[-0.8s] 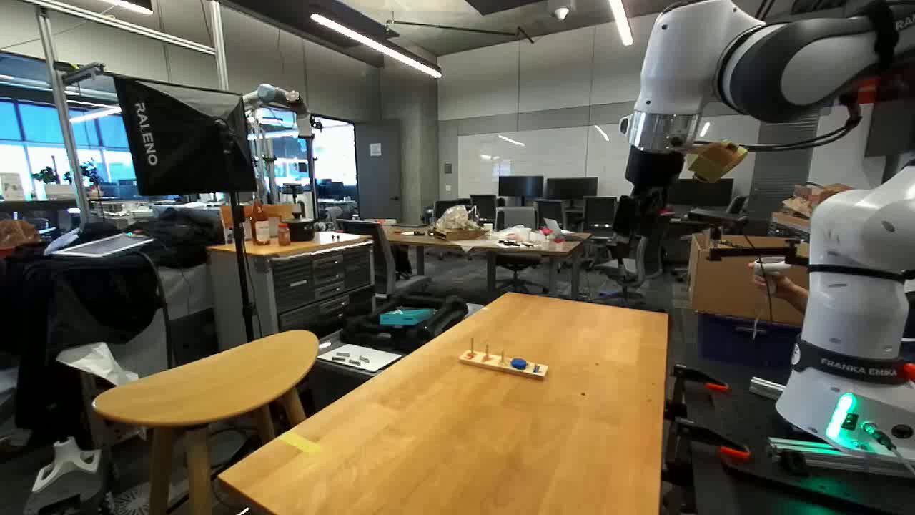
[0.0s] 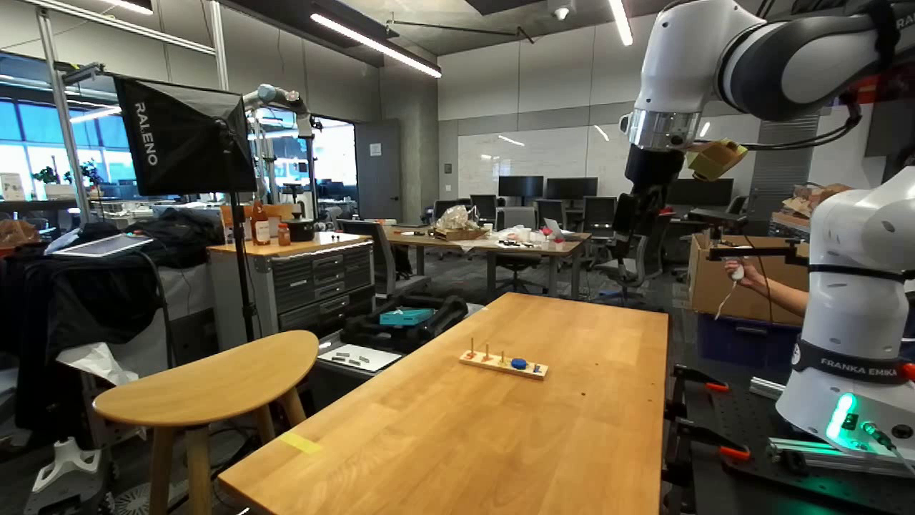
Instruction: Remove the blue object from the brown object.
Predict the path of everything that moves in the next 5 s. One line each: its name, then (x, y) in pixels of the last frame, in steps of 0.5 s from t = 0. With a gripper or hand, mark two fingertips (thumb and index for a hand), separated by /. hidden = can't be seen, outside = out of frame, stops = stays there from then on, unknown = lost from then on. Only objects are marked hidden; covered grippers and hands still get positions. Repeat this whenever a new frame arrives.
human hand: (735, 262)/(725, 269) (733, 262)/(723, 268) (732, 262)/(722, 267) (743, 240)/(732, 248) (749, 225)/(737, 235) (723, 247)/(711, 257) (698, 258)/(686, 267) (680, 267)/(669, 275) (674, 273)/(662, 282) (673, 279)/(662, 288) (675, 283)/(663, 292)
gripper: (642, 234)/(621, 251) (642, 234)/(621, 251) (640, 236)/(620, 253) (608, 223)/(585, 228) (599, 225)/(575, 232) (613, 257)/(598, 269) (588, 283)/(575, 296) (555, 310)/(540, 322) (533, 327)/(516, 338) (524, 339)/(505, 349) (526, 347)/(506, 357)

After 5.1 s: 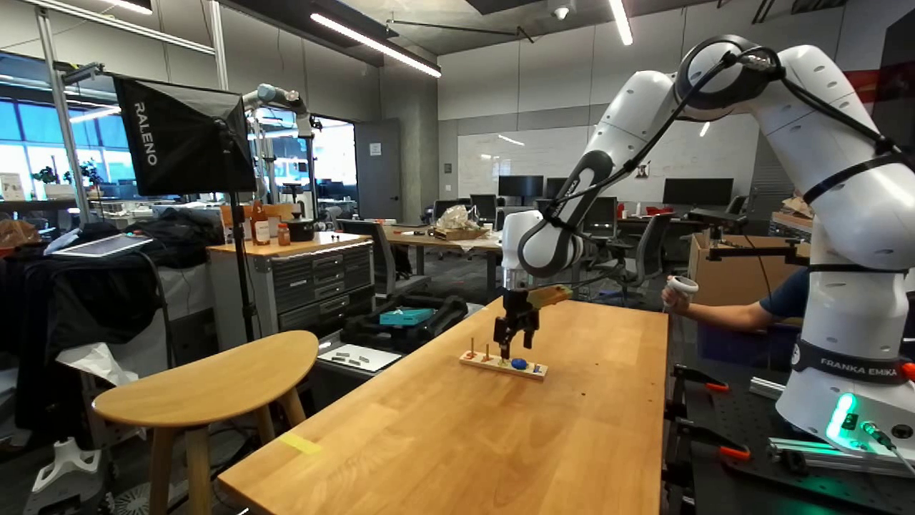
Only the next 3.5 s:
blue disc: (519, 363) (519, 363) (519, 363) (519, 358) (525, 335) (532, 320) (541, 330) (550, 341)
human hand: (675, 283)/(663, 292) (676, 283)/(665, 292) (679, 280)/(666, 289) (688, 270)/(676, 279) (695, 290)/(683, 299) (706, 298)/(695, 307) (736, 260)/(724, 270) (765, 222)/(753, 232)
gripper: (527, 348)/(506, 358) (527, 352)/(507, 363) (521, 360)/(510, 366) (518, 355)/(508, 360) (513, 325)/(502, 328) (540, 317)/(529, 320) (557, 336)/(544, 341) (554, 315)/(528, 324)

